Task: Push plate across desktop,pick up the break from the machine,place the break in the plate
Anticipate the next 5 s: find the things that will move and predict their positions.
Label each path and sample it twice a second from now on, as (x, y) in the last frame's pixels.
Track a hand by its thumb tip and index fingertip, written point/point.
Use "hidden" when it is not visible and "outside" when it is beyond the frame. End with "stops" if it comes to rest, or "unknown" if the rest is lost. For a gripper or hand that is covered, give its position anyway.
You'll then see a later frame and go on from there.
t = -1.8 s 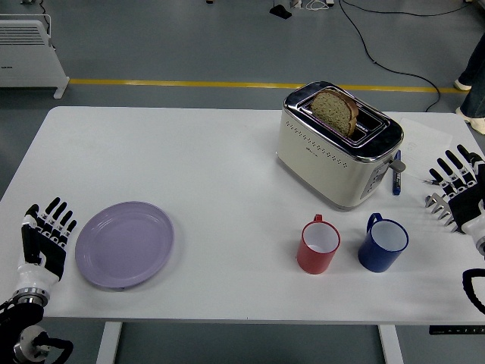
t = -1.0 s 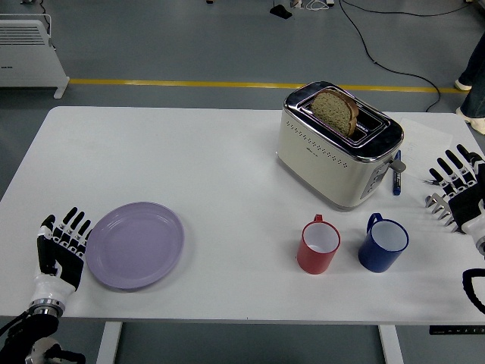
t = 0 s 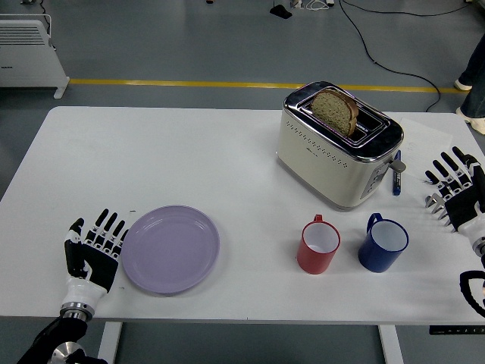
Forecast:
purple plate: (171, 249) (193, 254) (220, 262) (230, 266) (236, 268) stops
left robot hand: (81, 219)/(106, 210) (106, 214)/(132, 206) (136, 212)/(162, 205) (147, 209)/(174, 202) (131, 198)/(159, 191) (71, 183)/(100, 172) (23, 178)/(53, 165) (6, 176)/(36, 163) (3, 178)/(33, 164) (3, 179)/(33, 166) (4, 181)/(33, 169)
right robot hand: (467, 155)/(454, 147) (466, 154)/(453, 146) (468, 152)/(455, 144) (467, 152)/(454, 144) (467, 145)/(454, 136) (445, 116)/(439, 102) (372, 81)/(380, 53) (320, 94)/(325, 51) (320, 106)/(324, 63) (327, 107)/(334, 71) (330, 109)/(338, 82)

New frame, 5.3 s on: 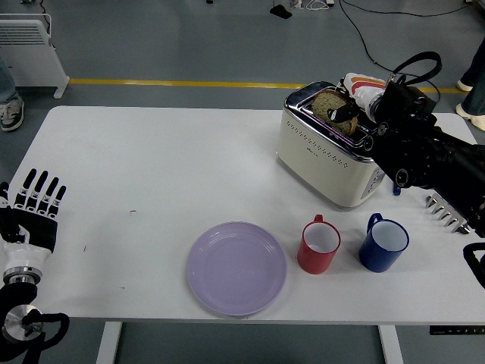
slice of bread: (333, 121) (333, 118) (310, 85) (281, 55) (239, 190) (236, 246) (235, 253) stops
left robot hand: (5, 183)/(34, 170) (8, 185)/(37, 172) (6, 183)/(35, 171) (5, 183)/(34, 171) (2, 183)/(30, 169) (2, 187)/(31, 173) (5, 188)/(33, 174) (3, 187)/(32, 174) (1, 185)/(27, 172) (0, 184)/(20, 170) (0, 188)/(17, 174)
right robot hand: (330, 112)/(339, 89) (330, 108)/(338, 88) (300, 72)/(305, 51) (272, 39)/(273, 14) (230, 171)/(236, 145) (228, 228)/(234, 204) (227, 234)/(226, 207) (222, 224)/(215, 187) (243, 163)/(235, 127) (313, 33)/(299, 22) (421, 45)/(408, 37)

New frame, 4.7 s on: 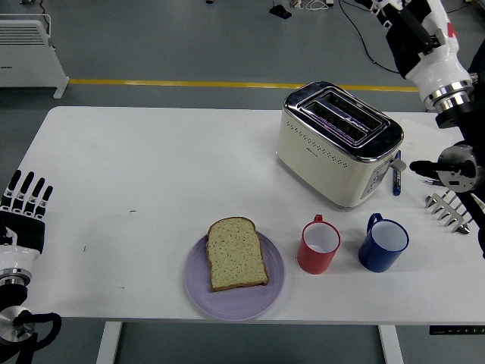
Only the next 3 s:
left robot hand: (0, 184)/(19, 171) (0, 190)/(15, 177) (0, 193)/(14, 179) (0, 190)/(11, 175) (0, 187)/(9, 173) stops
right robot hand: (375, 8)/(356, 0) (451, 70)/(443, 61) (483, 126)/(479, 117) (483, 155)/(479, 147) (483, 161)/(477, 152) stops

